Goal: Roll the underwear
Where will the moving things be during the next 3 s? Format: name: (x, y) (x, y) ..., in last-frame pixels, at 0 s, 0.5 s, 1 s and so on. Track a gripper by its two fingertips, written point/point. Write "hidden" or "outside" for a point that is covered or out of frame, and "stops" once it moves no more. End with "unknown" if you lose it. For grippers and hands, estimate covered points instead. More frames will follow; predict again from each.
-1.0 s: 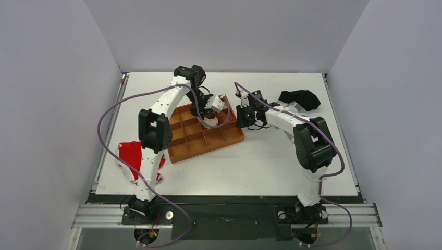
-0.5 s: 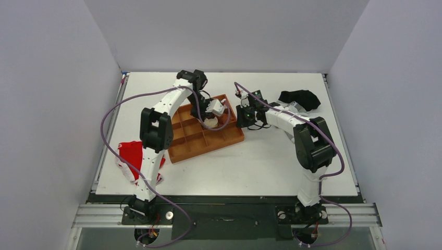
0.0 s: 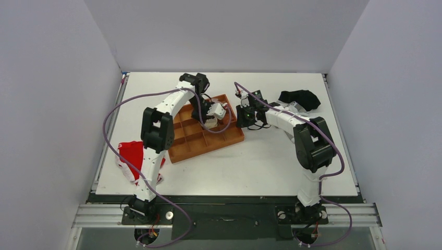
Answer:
robot's left gripper: (204, 123)/(204, 124) (205, 122)/(204, 125) (207, 119)/(206, 126) (208, 114)/(208, 122) (188, 90)/(195, 99) (151, 94)/(171, 100) (134, 107)/(158, 109)
robot's right gripper: (237, 126)/(239, 125) (237, 126)/(239, 125) (238, 127)/(240, 127) (236, 128)/(242, 126) (255, 110)/(270, 106) (282, 108)/(301, 106) (297, 117)/(319, 117)

